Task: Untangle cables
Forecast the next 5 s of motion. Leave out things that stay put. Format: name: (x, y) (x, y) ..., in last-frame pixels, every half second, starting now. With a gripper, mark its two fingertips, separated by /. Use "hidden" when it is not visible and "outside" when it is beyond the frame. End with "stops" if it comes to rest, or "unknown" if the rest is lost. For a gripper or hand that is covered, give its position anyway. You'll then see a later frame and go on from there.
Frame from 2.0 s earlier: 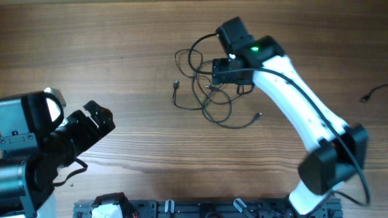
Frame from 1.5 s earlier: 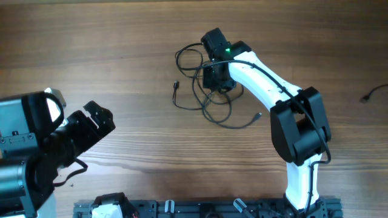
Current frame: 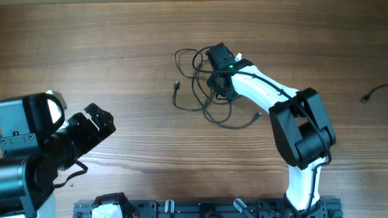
thick black cable: (222, 98) (225, 86) (226, 47) (266, 34) (316, 29) (346, 41) (361, 63) (376, 85) (378, 92) stops
thin black cable: (195, 82) (196, 83) (199, 63) (207, 74) (215, 94) (218, 102) stops
robot's left gripper: (80, 141)/(111, 116) (80, 140)/(111, 116) (87, 138)/(118, 117) (87, 139)/(119, 119) (87, 141)/(119, 121) (88, 142)/(119, 122) (88, 143)/(120, 123) (90, 136)/(121, 115) (91, 136)/(122, 115) stops
robot's right gripper: (221, 88)/(221, 88) (222, 57)/(223, 58) outside outside outside outside outside (277, 69)/(299, 80) (228, 102)/(241, 78) (218, 107)/(229, 86) (218, 97)/(223, 91)

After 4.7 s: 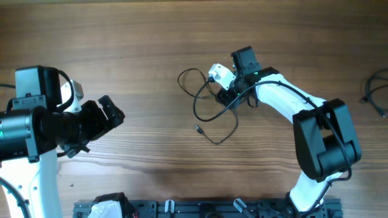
thin black cable: (218, 102) (221, 101) (328, 74) (374, 116) (379, 128) stops
robot's left gripper: (92, 136)/(123, 115) (93, 136)/(124, 115) (93, 136)/(124, 115) (93, 136)/(124, 115) (93, 134)/(124, 115) (83, 154)/(120, 142) (76, 174)/(116, 166) stops
robot's right gripper: (218, 100)/(226, 87) (222, 95)/(222, 94) (359, 20)/(359, 20) outside (285, 66)/(307, 72) (193, 136)/(217, 116) (253, 176)/(283, 147) (257, 124)/(301, 107) (249, 77)/(296, 65) (315, 53)/(357, 49) (288, 148)/(334, 133)

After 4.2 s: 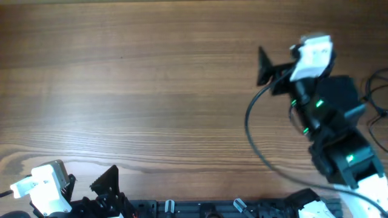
robot's left gripper: (76, 174)/(116, 166) (75, 174)/(116, 165) (80, 173)/(120, 170) (81, 173)/(121, 171) (81, 173)/(121, 171) (81, 173)/(121, 171) (81, 173)/(121, 171) (79, 170)/(120, 168) (74, 164)/(114, 159) (65, 160)/(108, 154) (86, 123)/(127, 133)
robot's right gripper: (265, 44)/(309, 37) (324, 92)/(376, 82) (272, 171)/(311, 149) (264, 128)/(292, 112) (272, 119)/(299, 116) (271, 119)/(296, 117) (264, 123)/(290, 115) (269, 120)/(299, 113) stops

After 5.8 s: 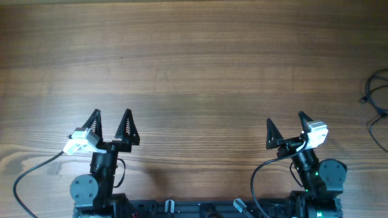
robot's left gripper: (98, 110)/(127, 109) (98, 119)/(124, 112) stops

